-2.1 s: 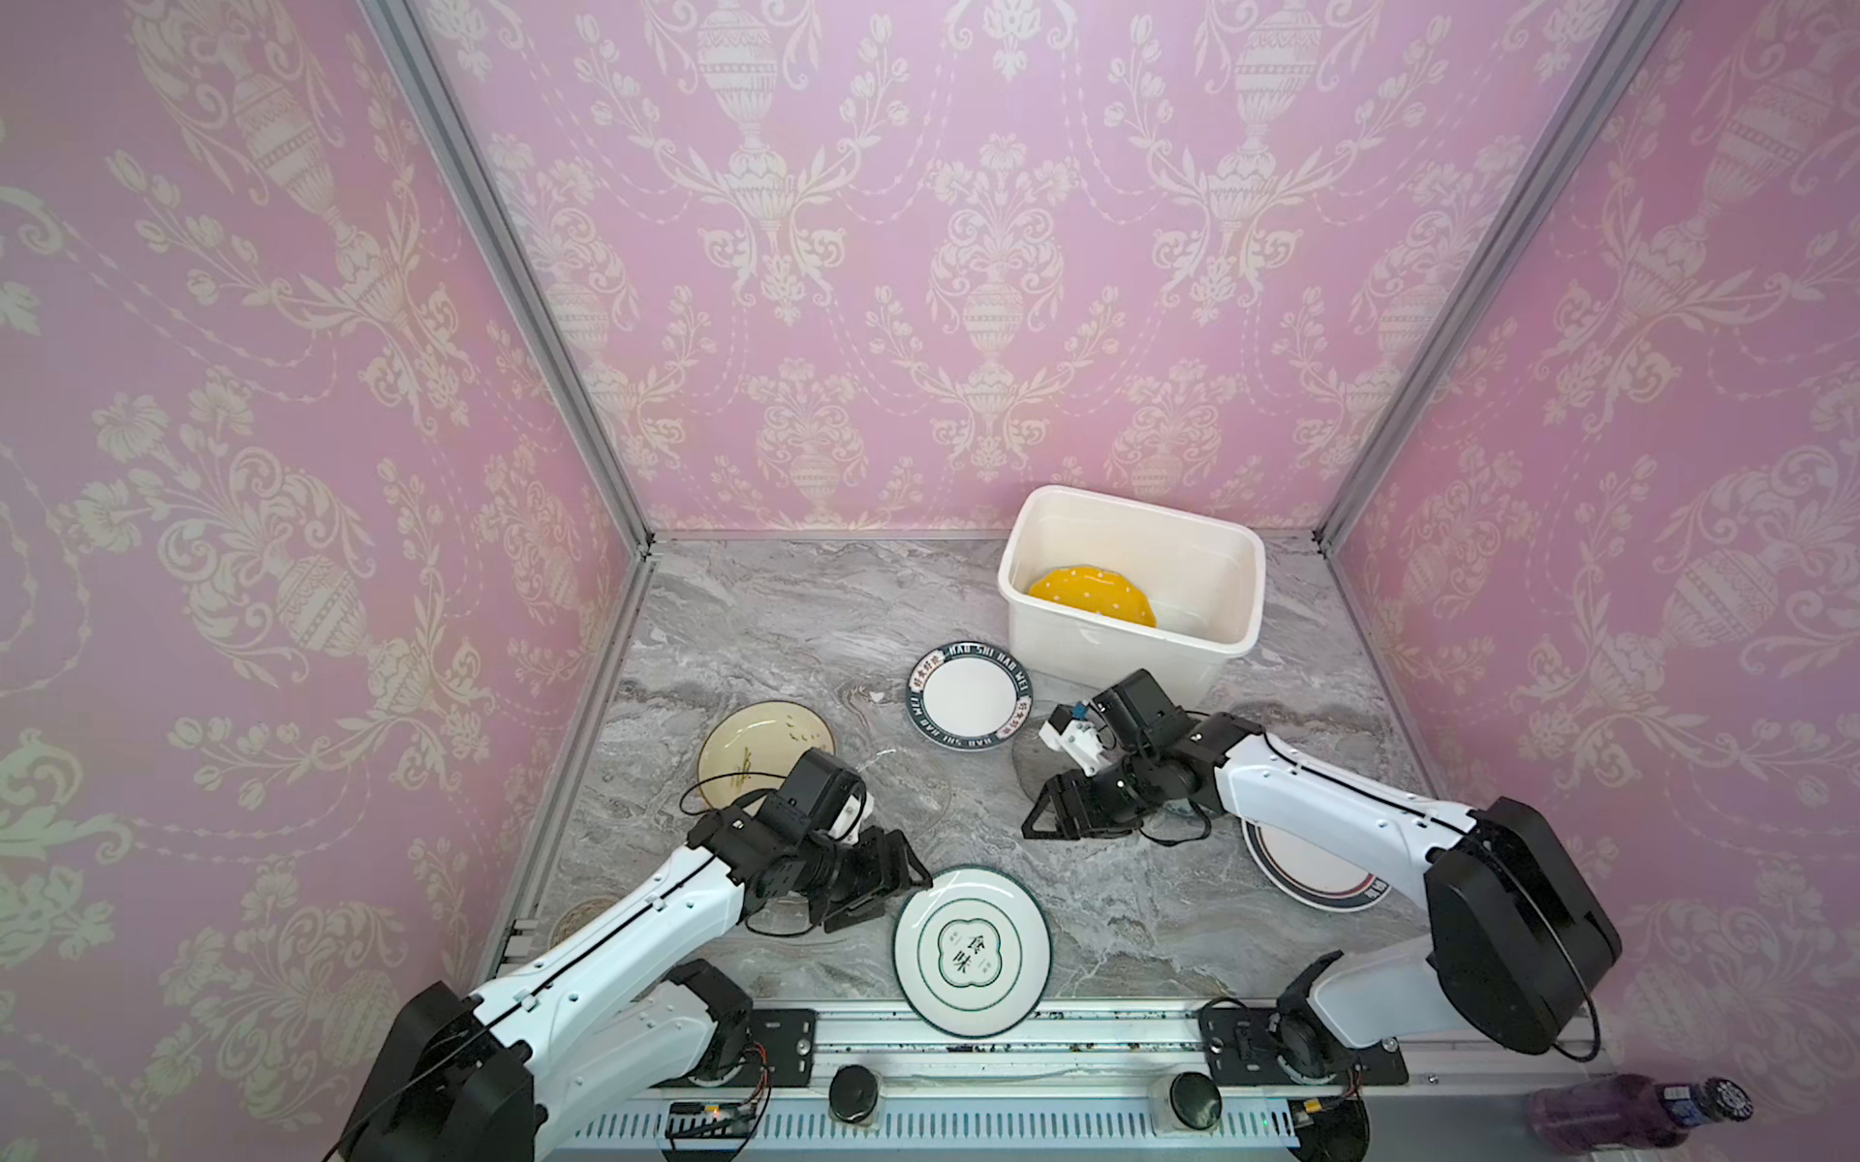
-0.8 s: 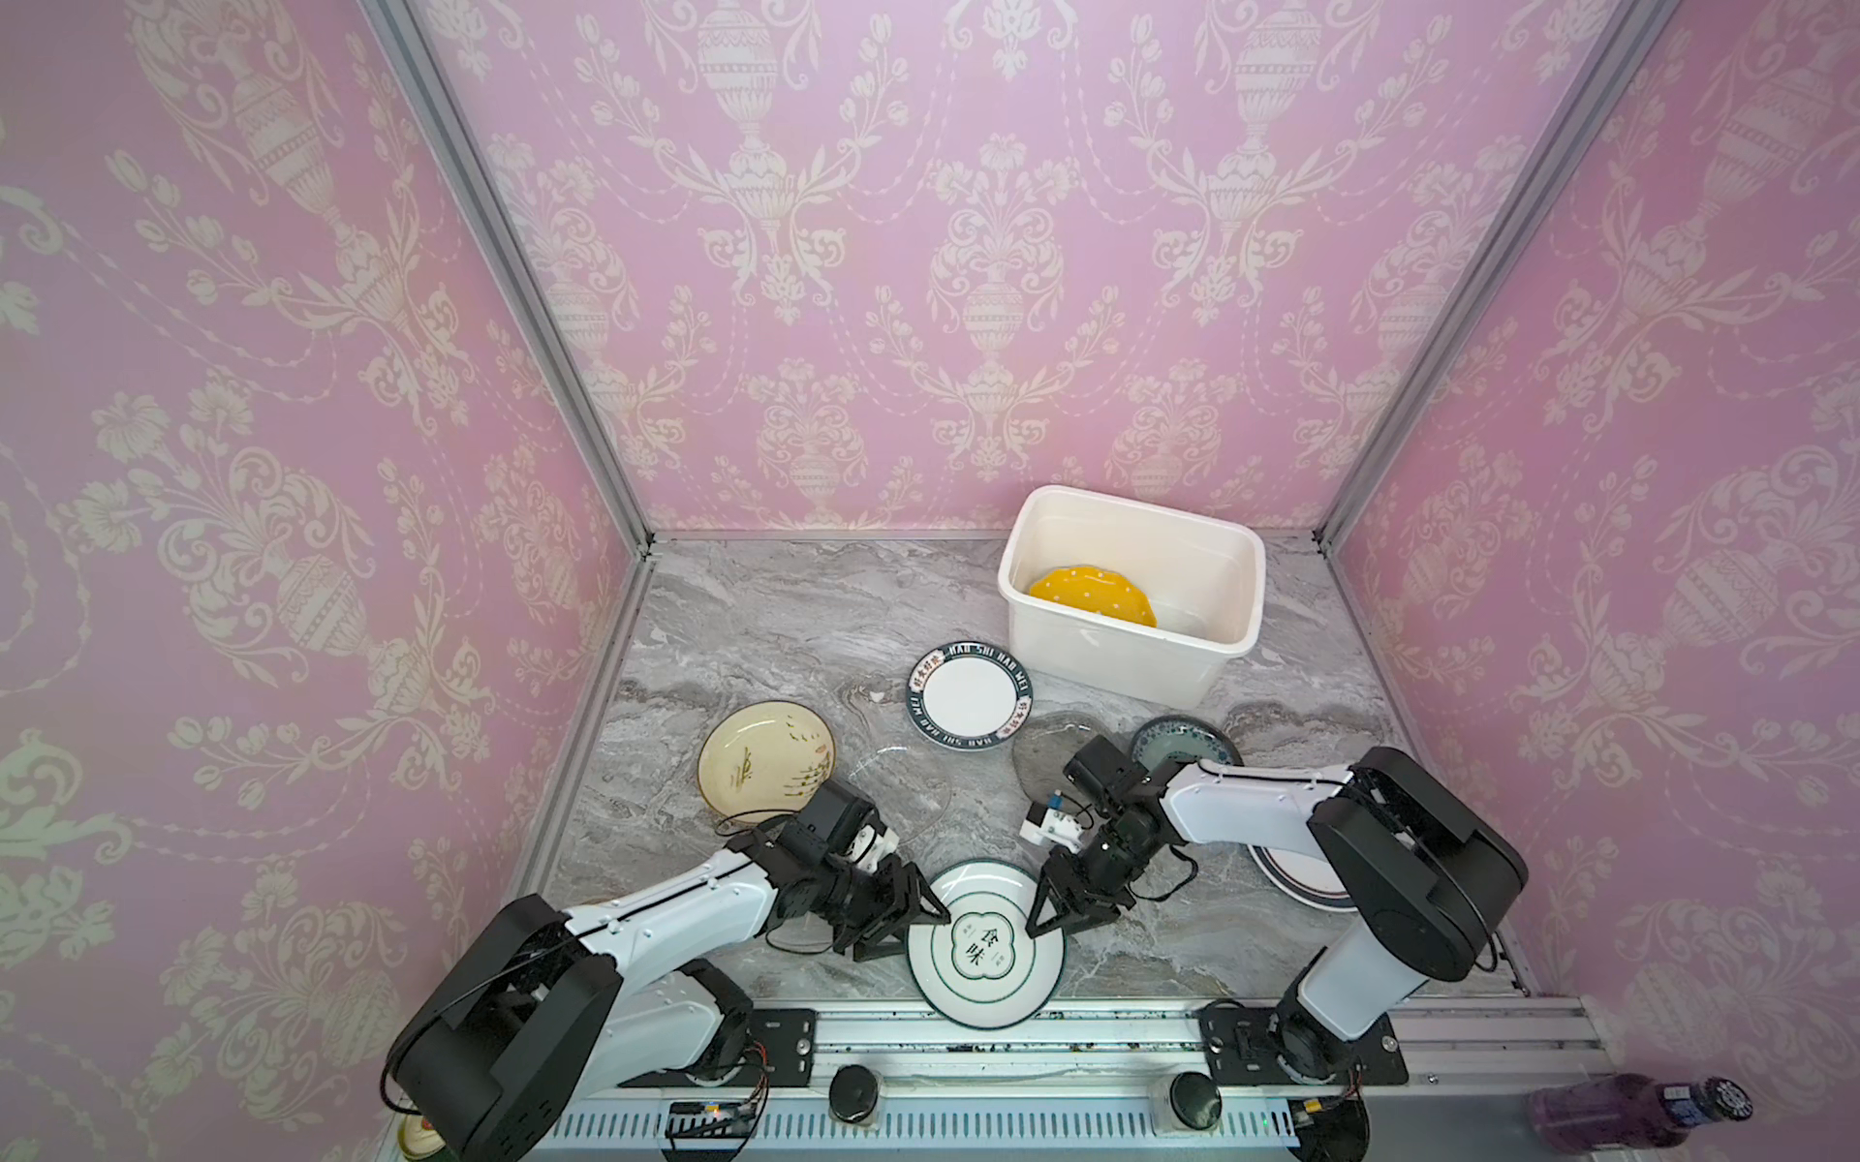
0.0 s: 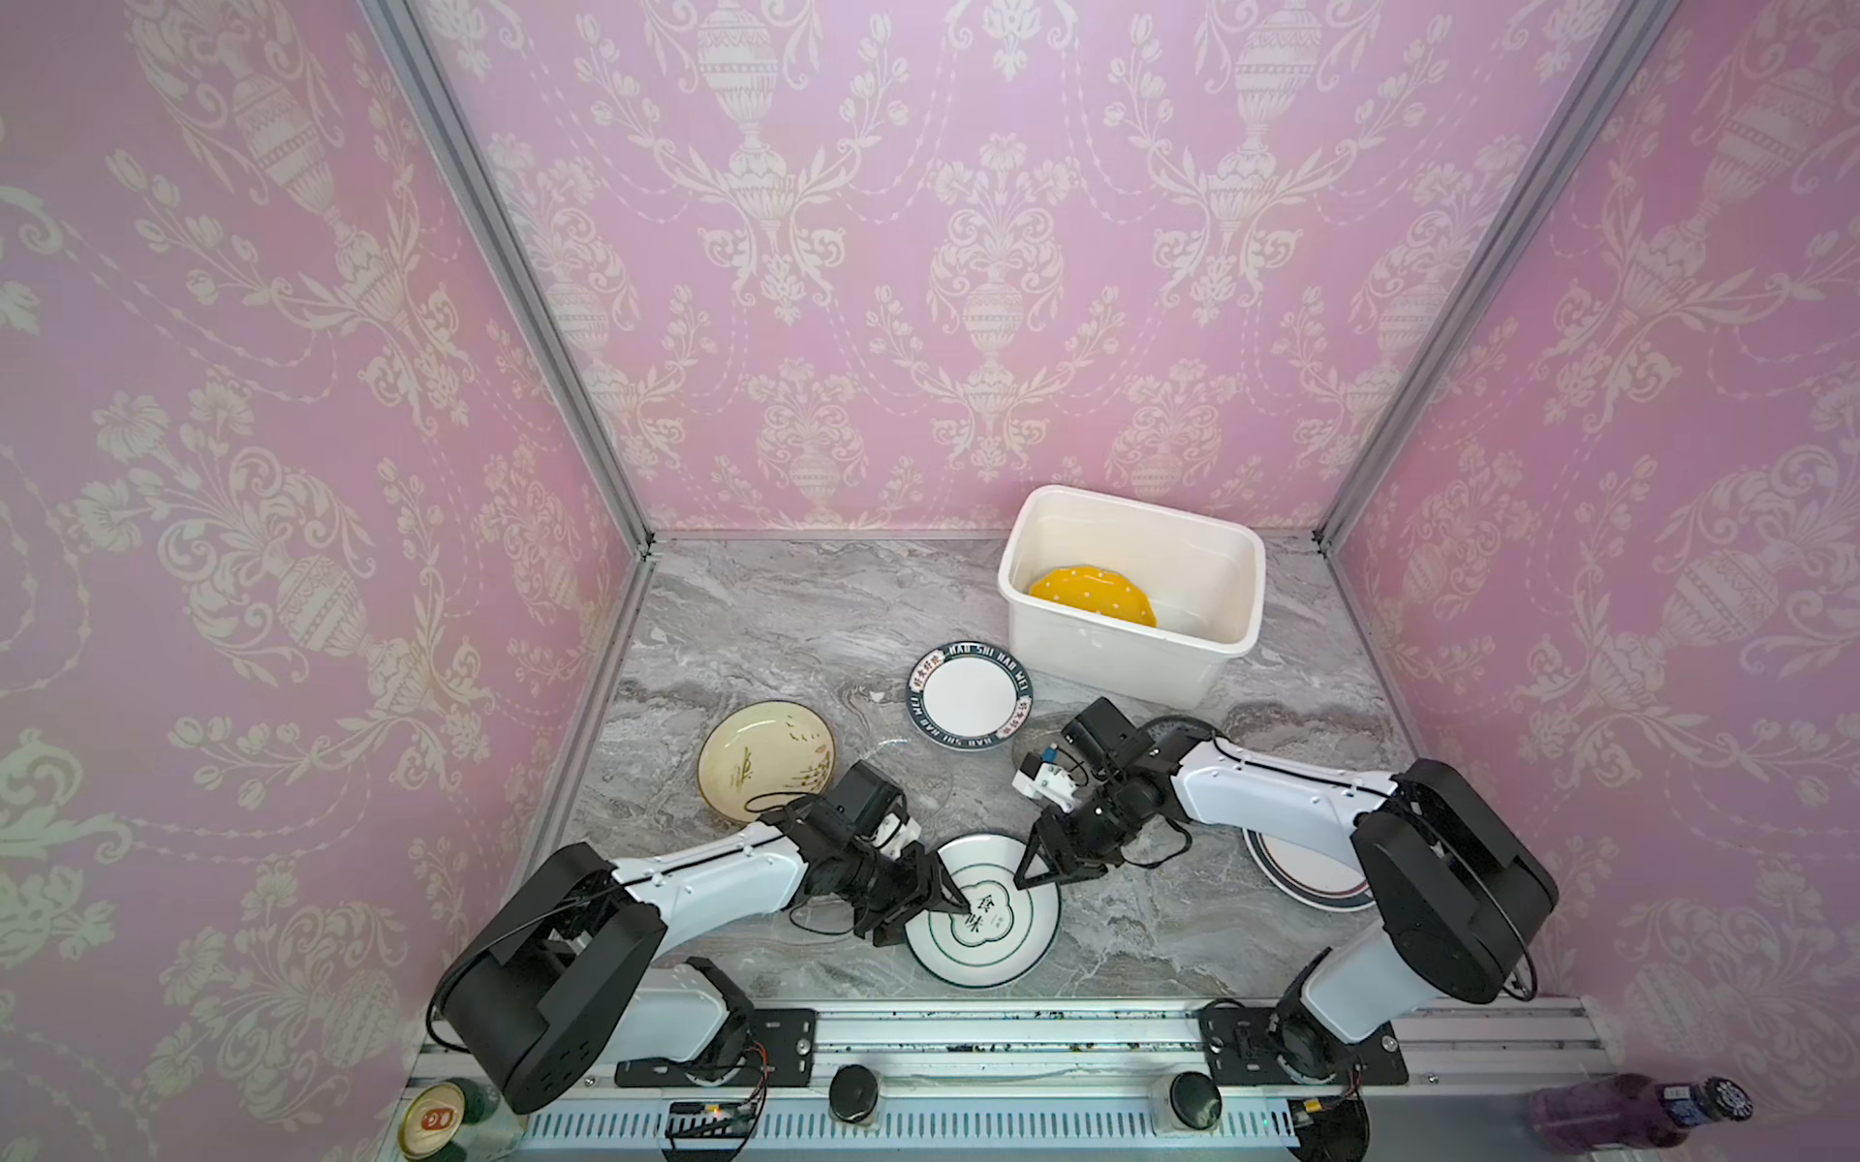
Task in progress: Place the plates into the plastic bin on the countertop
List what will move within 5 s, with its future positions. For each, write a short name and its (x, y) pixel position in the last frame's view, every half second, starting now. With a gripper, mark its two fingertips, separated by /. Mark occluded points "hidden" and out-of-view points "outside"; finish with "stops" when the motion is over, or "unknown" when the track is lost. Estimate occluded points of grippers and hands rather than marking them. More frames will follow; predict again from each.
white plate with black emblem: (982, 909) (994, 877) (1011, 843) (1042, 769) (1068, 632) (1084, 557) (1110, 551) (1114, 575) (1106, 591) (1099, 603) (1093, 610)
robot's left gripper: (934, 937)/(969, 913) (948, 913)/(982, 890) (971, 869)/(1012, 839) (961, 797)/(998, 761) (931, 689)/(965, 653) (917, 603)/(962, 577) (914, 570)/(969, 557) (910, 552)/(970, 543) (904, 528)/(965, 518) (906, 529)/(967, 517) (899, 550)/(958, 536)
robot's right gripper: (1015, 885)/(1030, 886) (1026, 846)/(1031, 846) (1045, 807)/(1047, 807) (1087, 742)/(1089, 743) (1130, 612)/(1131, 613) (1133, 539)/(1135, 541) (1162, 542)/(1164, 544) (1161, 569)/(1162, 571) (1138, 581)/(1144, 584) (1138, 579)/(1154, 587) (1135, 576)/(1162, 589)

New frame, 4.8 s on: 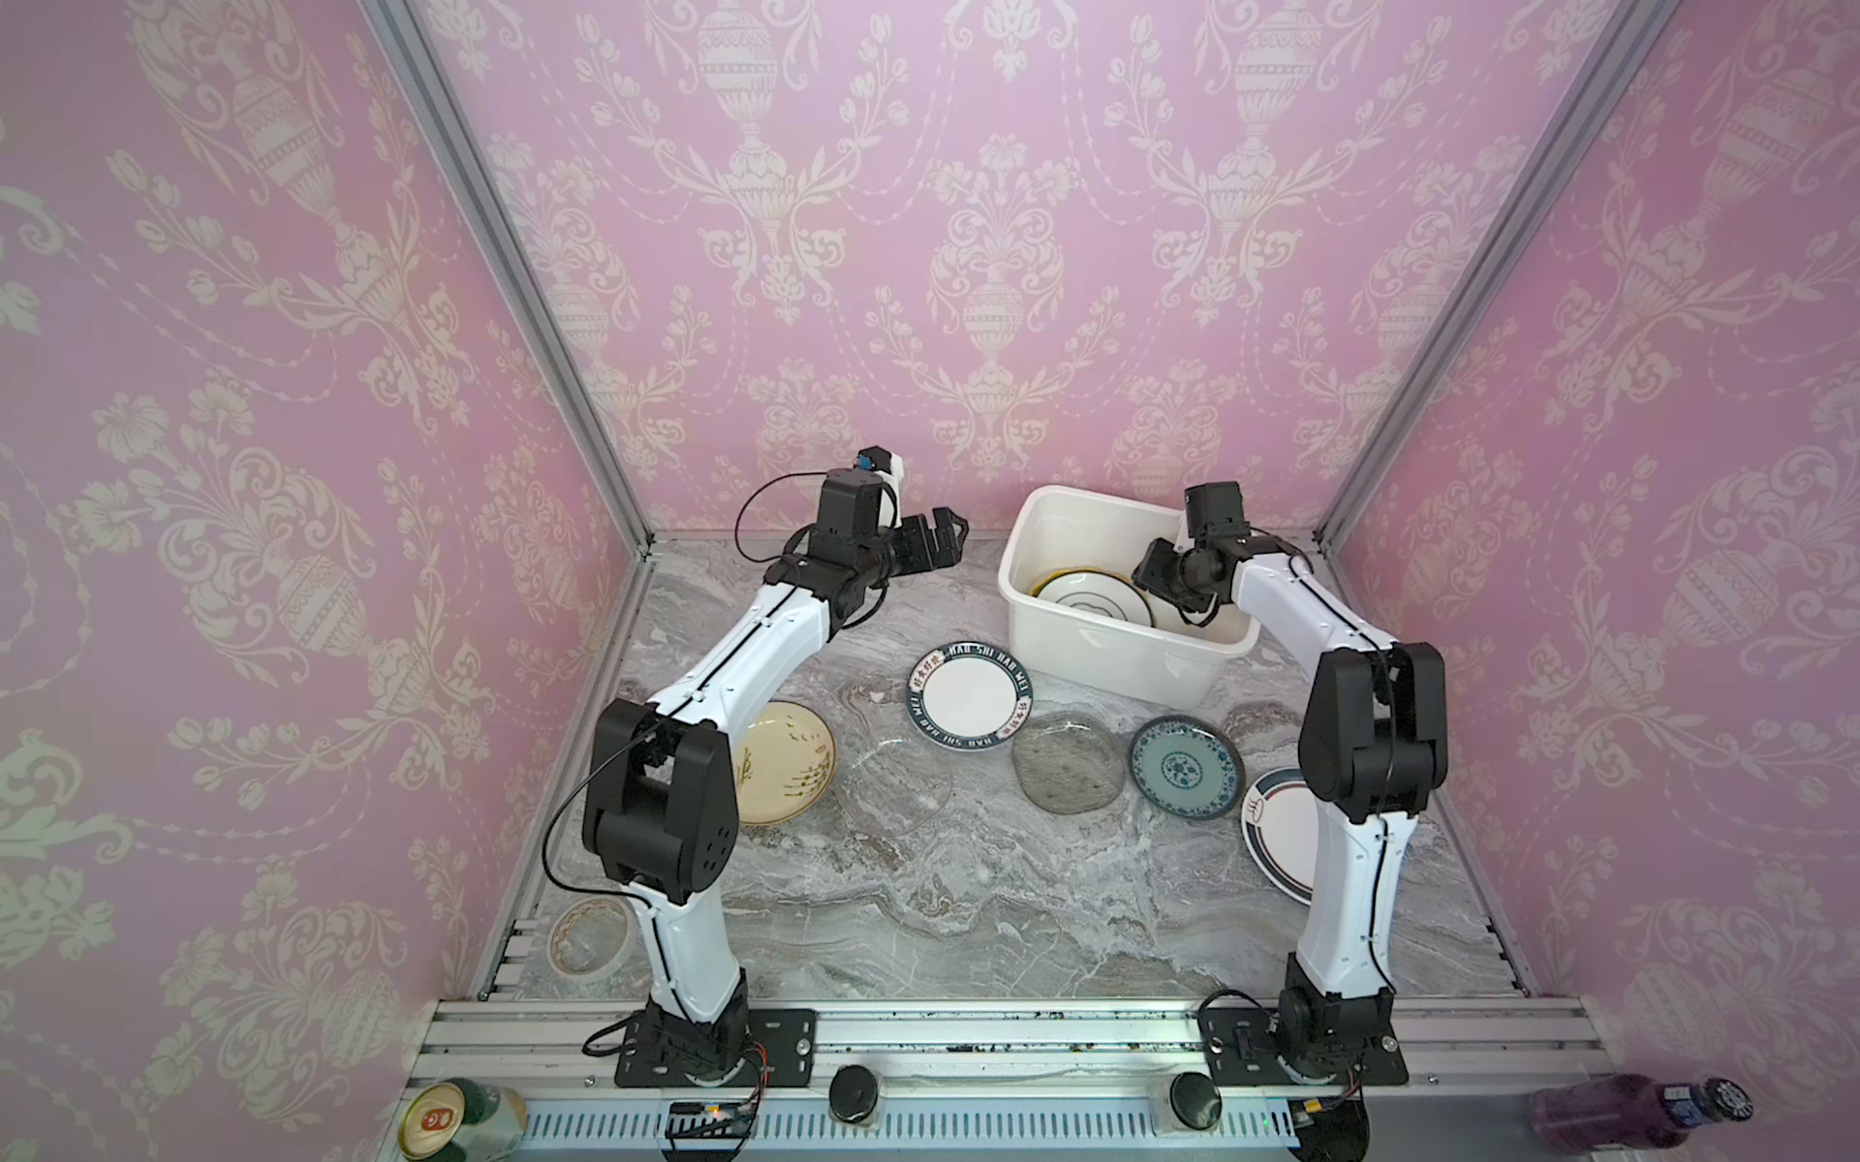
robot's left gripper: (904, 538)/(964, 526) (891, 543)/(951, 530) (959, 594)/(1013, 579) (1086, 714)/(1141, 714) (1163, 760)/(1221, 756) (1220, 800)/(1279, 788) (1173, 787)/(1234, 776) (1206, 744)/(1270, 744) (1204, 761)/(1269, 739) (1243, 815)/(1299, 773) (1235, 828)/(1288, 782)
robot's right gripper: (1136, 574)/(1162, 588) (1131, 553)/(1164, 567) (1197, 534)/(1234, 557) (1286, 619)/(1313, 662) (1349, 685)/(1370, 736) (1355, 685)/(1383, 739) (1351, 778)/(1380, 842) (1381, 788)/(1408, 855) (1388, 770)/(1431, 836) (1380, 768)/(1427, 828) (1369, 768)/(1419, 824)

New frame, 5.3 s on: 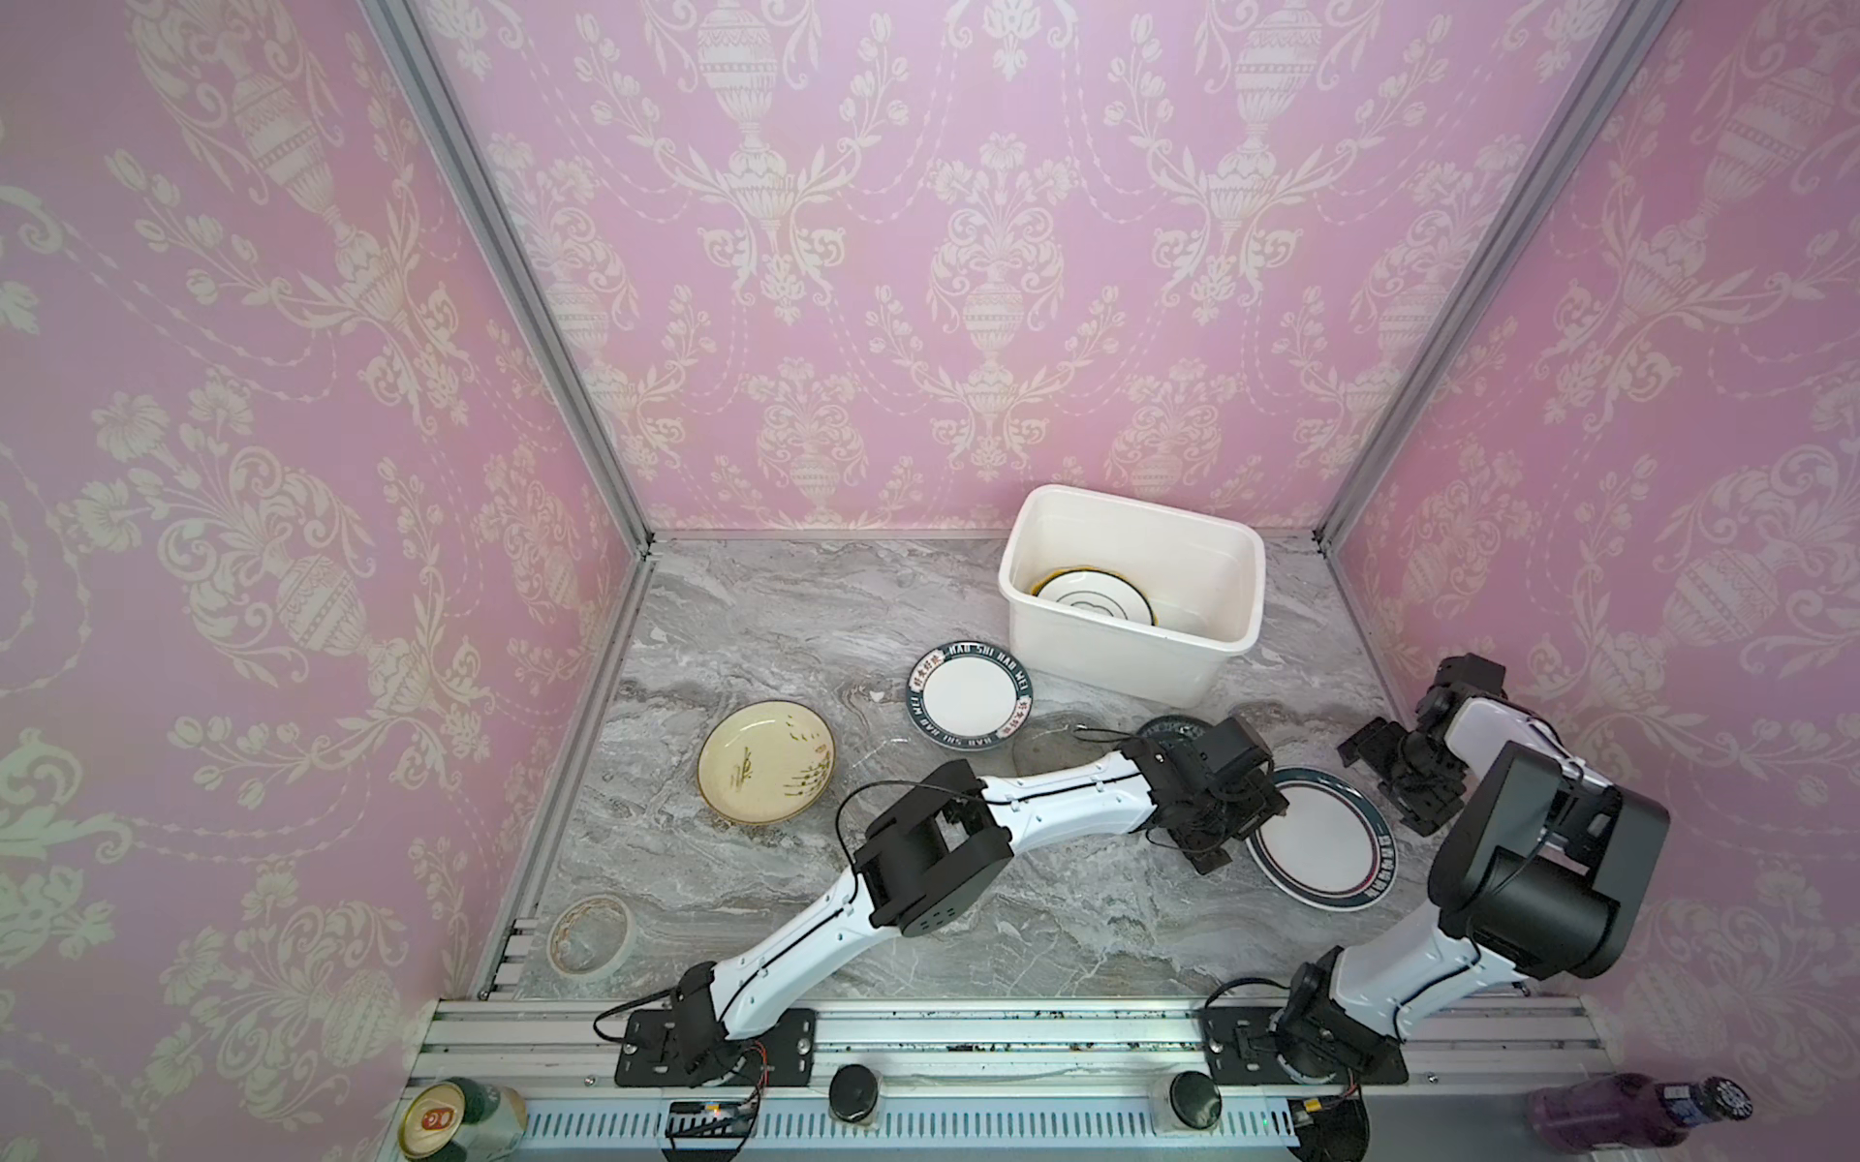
plate with green and red rings: (1319, 840) (1321, 838) (1322, 837) (1337, 829) (1380, 801) (1418, 737) (1382, 639) (1299, 572) (1175, 572) (1076, 570) (1080, 559)
robot's left gripper: (1228, 853)/(1279, 809) (1245, 845)/(1286, 807) (1261, 835)/(1288, 809) (1281, 816)/(1287, 811) (1313, 790)/(1317, 787) (1357, 735)/(1361, 733) (1316, 638)/(1319, 636) (1208, 521)/(1210, 519) (1089, 562)/(1092, 559) (1038, 569)/(1041, 566) (1040, 563)/(1043, 561)
robot's right gripper: (1352, 767)/(1403, 819) (1343, 767)/(1392, 814) (1335, 772)/(1382, 813) (1336, 773)/(1382, 815) (1413, 662)/(1450, 717) (1380, 438)/(1401, 489) (1360, 390)/(1372, 437) (1358, 402)/(1371, 448) (1316, 475)/(1335, 520) (1288, 512)/(1309, 556) (1283, 525)/(1304, 569)

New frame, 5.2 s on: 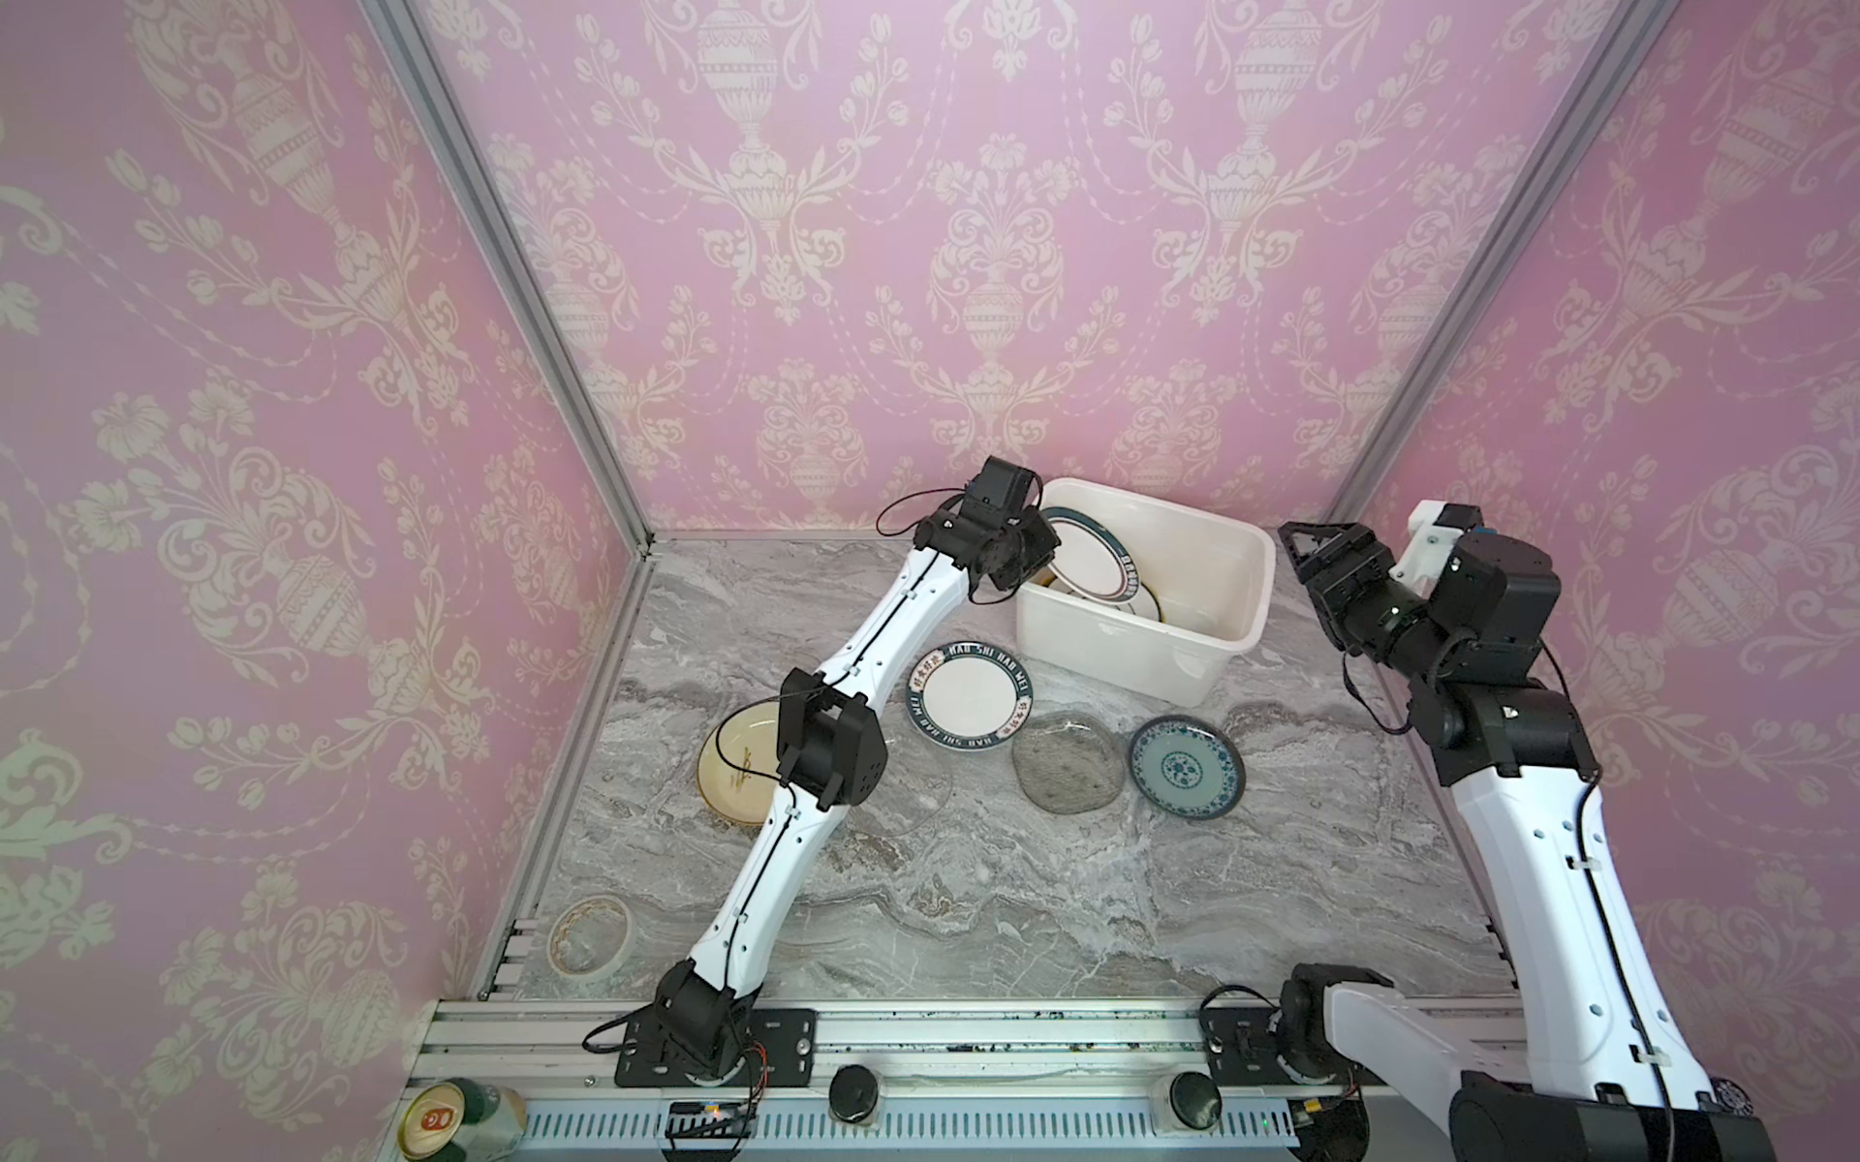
plate with green and red rings: (1081, 555) (1081, 561) (1093, 558) (1094, 556) (1112, 491) (1102, 521) (1097, 538) (1091, 528) (1104, 540) (1116, 560) (1107, 578)
robot's left gripper: (1046, 555)/(1051, 550) (1048, 554)/(1055, 548) (1051, 553)/(1054, 552) (1052, 552)/(1055, 551) (1060, 487)/(1063, 485) (1047, 532)/(1049, 529) (1043, 553)/(1045, 550) (1030, 561)/(1054, 535) (968, 548)/(1035, 519) (933, 574)/(1004, 551) (925, 580)/(997, 555)
robot's right gripper: (1284, 528)/(1306, 572) (1278, 536)/(1301, 580) (1257, 565)/(1280, 608) (1223, 576)/(1247, 615) (1180, 578)/(1206, 613) (1162, 542)/(1170, 576) (1135, 550)/(1139, 568) (1125, 537)/(1126, 540) (1144, 525)/(1146, 527) (1144, 568)/(1147, 570) (1132, 579)/(1136, 581)

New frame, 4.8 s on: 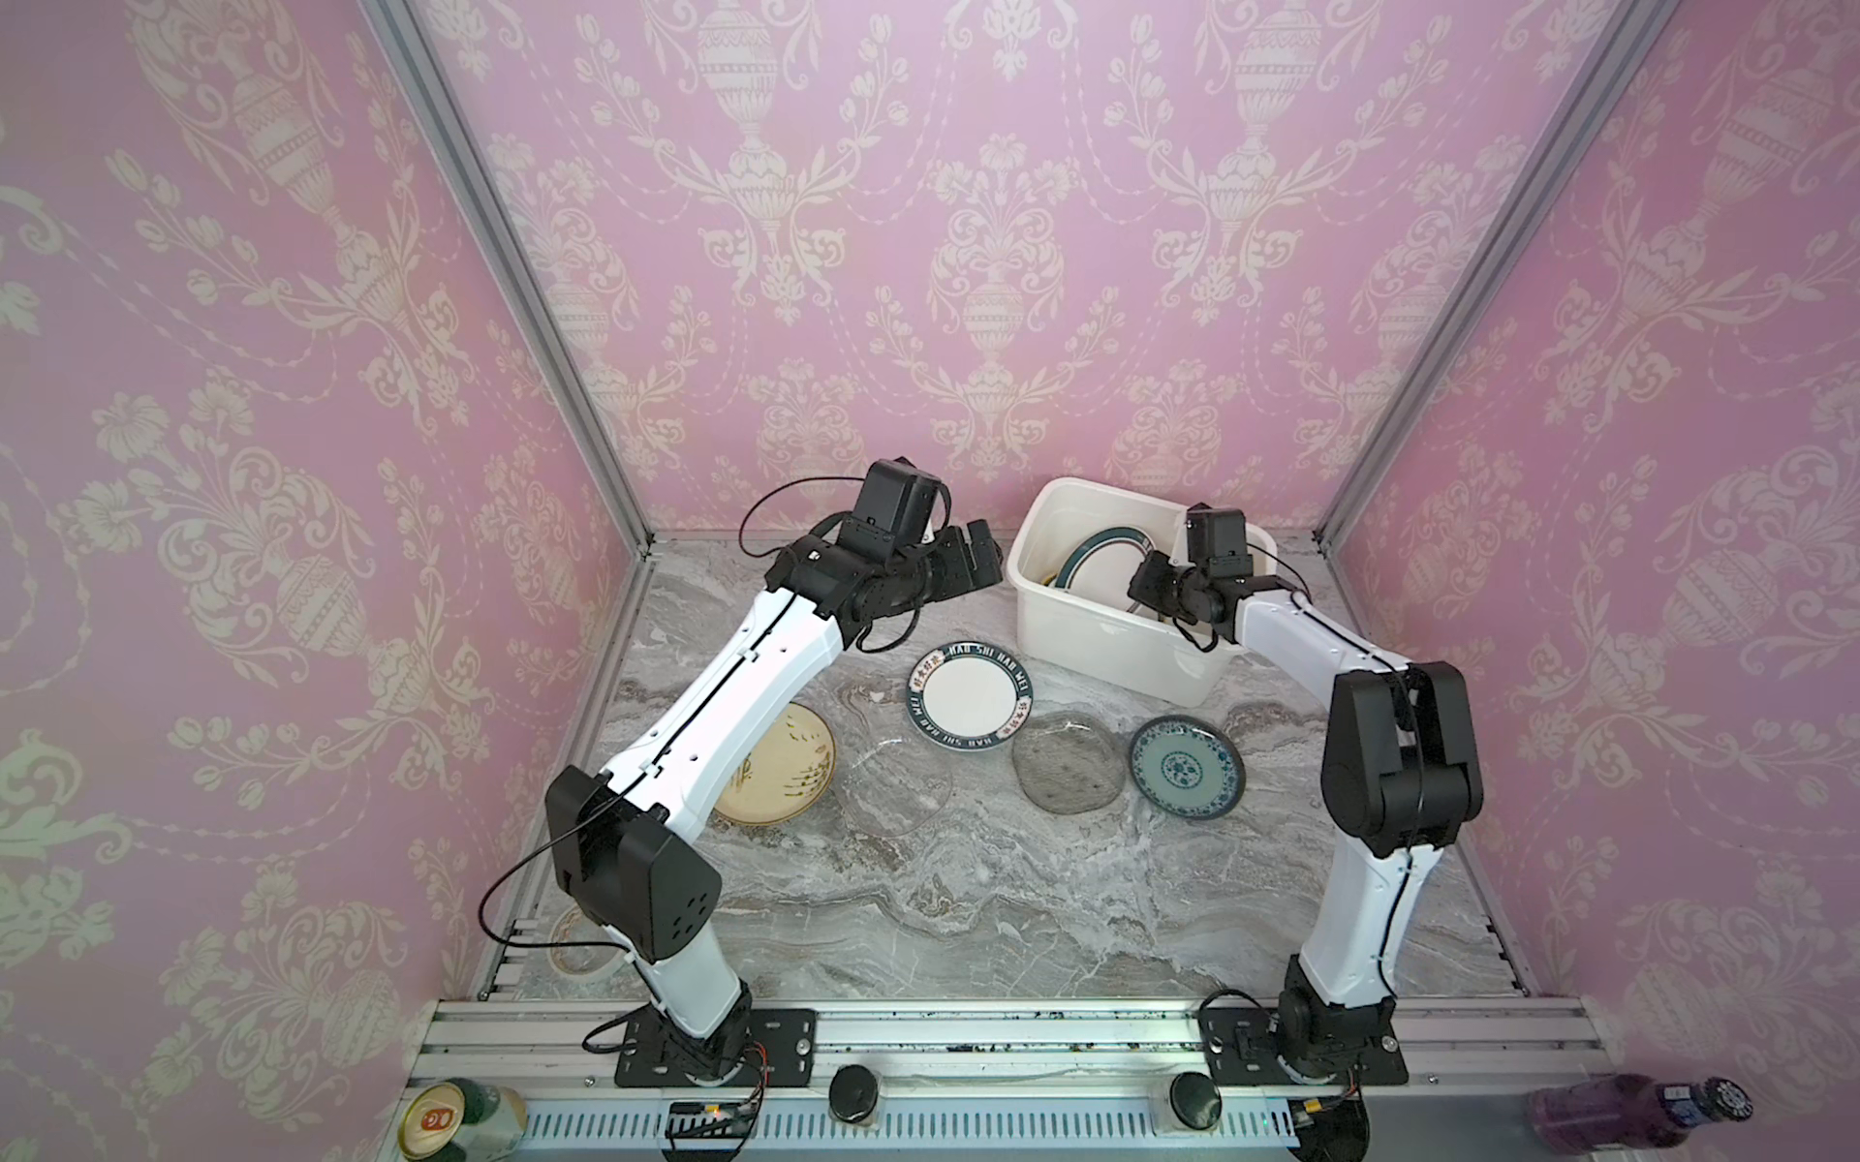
robot's left gripper: (927, 580)/(998, 555) (921, 583)/(993, 559) (906, 593)/(979, 569) (844, 624)/(917, 594) (831, 646)/(904, 623) (860, 676)/(919, 651) (879, 693)/(926, 669) (893, 693)/(928, 675) (902, 694)/(926, 681) (912, 699)/(922, 693) (921, 690)/(923, 688)
robot's right gripper: (1134, 580)/(1137, 582) (1127, 584)/(1141, 591) (1127, 590)/(1159, 605) (1136, 572)/(1194, 595) (1079, 543)/(1145, 553) (1014, 687)/(1069, 686) (986, 698)/(1037, 693) (968, 694)/(1018, 689) stops

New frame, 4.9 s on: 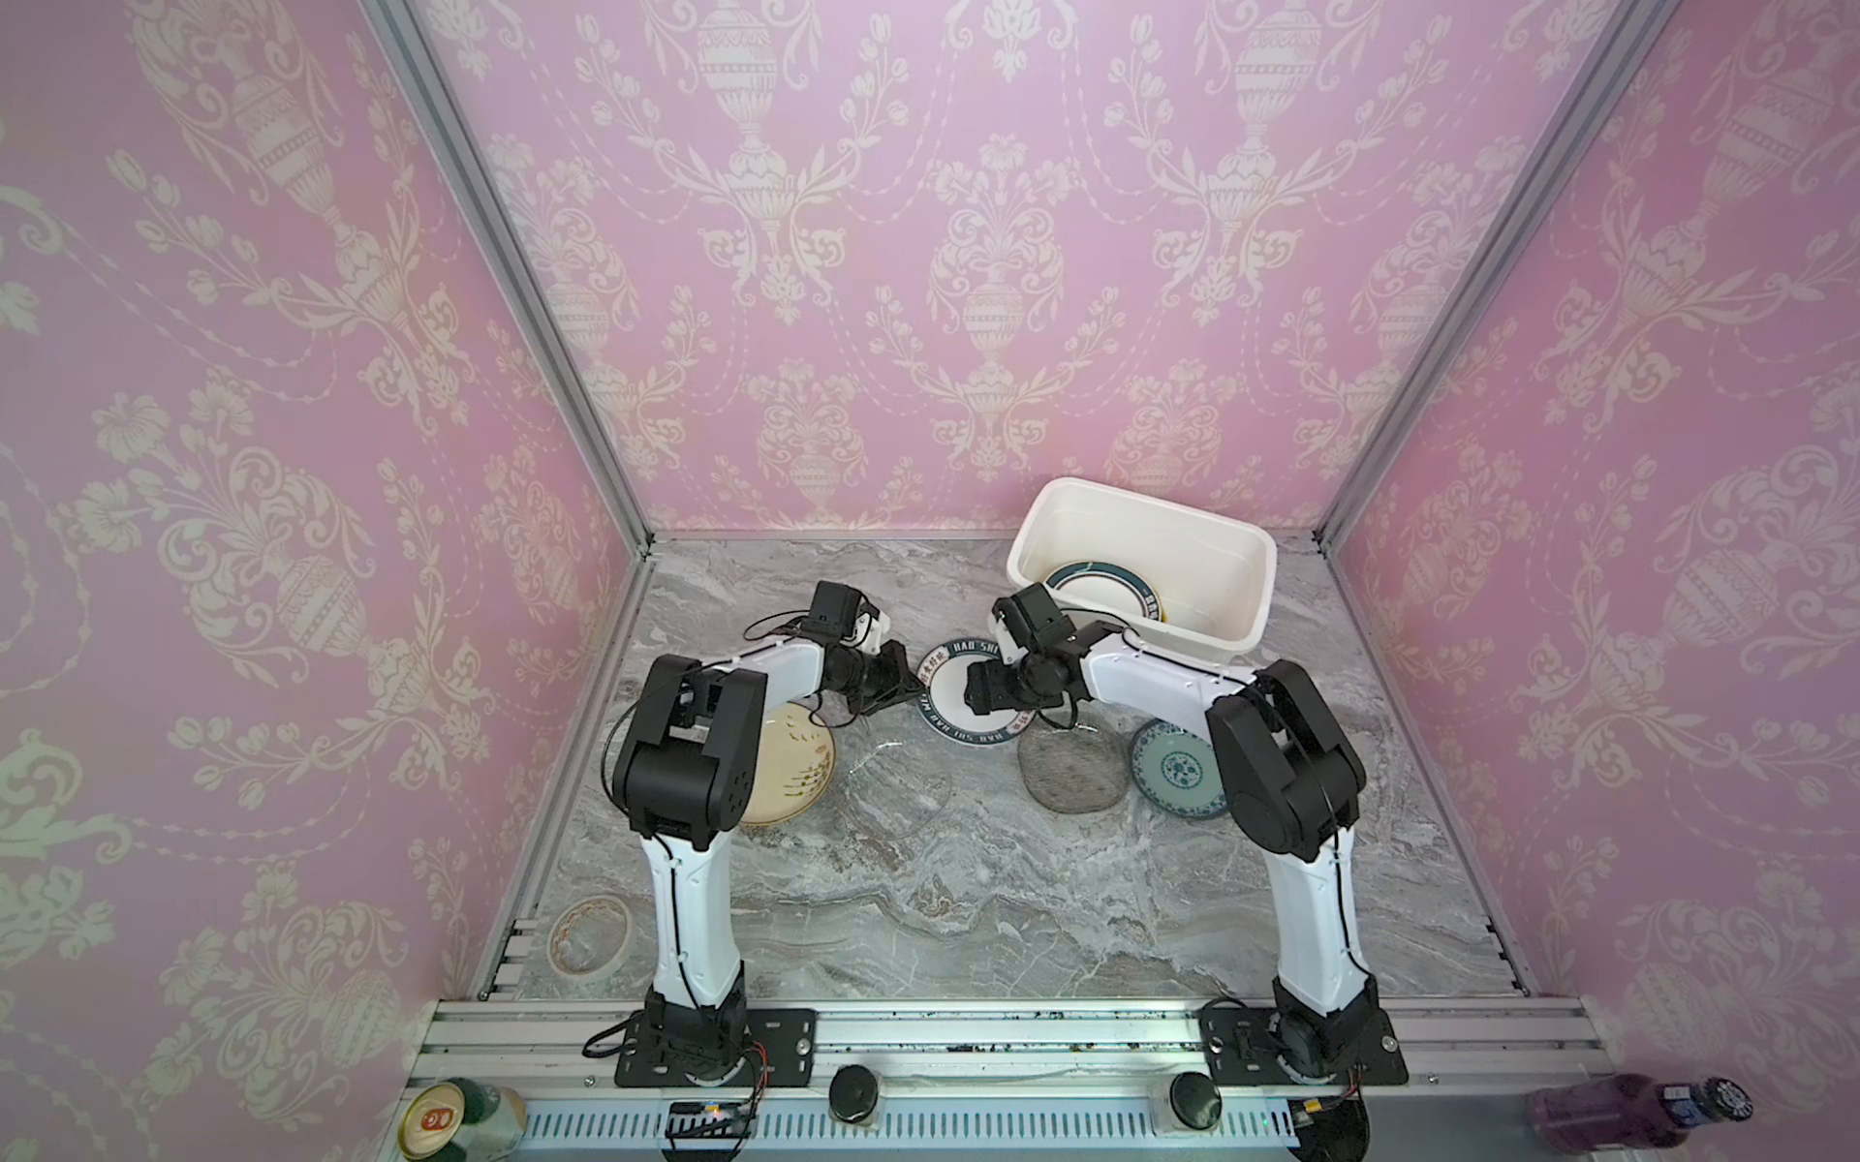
plate with lettered green rim: (974, 688) (940, 657) (936, 612) (961, 595) (996, 607) (1008, 599) (1025, 565) (1096, 543) (1122, 558) (1128, 578) (1121, 584)
robot's left gripper: (920, 692)/(923, 690) (888, 668)/(890, 666) (867, 614)/(870, 612) (892, 616)/(894, 614) (934, 632)/(936, 630) (945, 618)/(947, 616) (919, 588)/(957, 551) (821, 580)/(878, 552) (831, 599)/(888, 570) (842, 579)/(899, 550) (844, 579)/(901, 550)
robot's right gripper: (967, 698)/(1016, 693) (978, 613)/(1032, 610) (1035, 621)/(1080, 635) (1043, 619)/(1065, 643) (1031, 595)/(1041, 612) (1039, 591)/(1041, 594) (1039, 562)/(1041, 565) (1130, 530)/(1134, 534) (1154, 554)/(1157, 558) (1150, 574)/(1154, 578) (1141, 579)/(1154, 590)

